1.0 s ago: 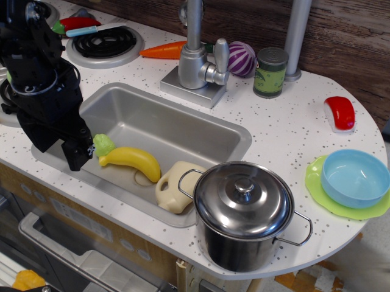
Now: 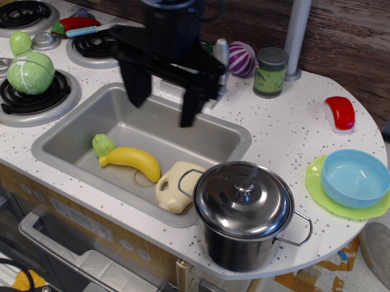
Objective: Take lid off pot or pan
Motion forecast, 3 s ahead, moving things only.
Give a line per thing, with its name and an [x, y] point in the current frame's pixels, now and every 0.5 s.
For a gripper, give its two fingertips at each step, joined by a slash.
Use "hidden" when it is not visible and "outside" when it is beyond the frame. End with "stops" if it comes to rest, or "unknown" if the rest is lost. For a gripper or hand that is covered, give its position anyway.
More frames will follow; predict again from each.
steel pot lid: [243, 199] [243, 199] [243, 199] [243, 199] [247, 190] [266, 162] [282, 143]
black robot gripper: [138, 106]/[186, 127] [186, 155]/[236, 178] [208, 175]/[248, 192] [223, 189]/[249, 197] [237, 185]/[256, 190] [257, 154]/[275, 161] [274, 137]/[290, 143]

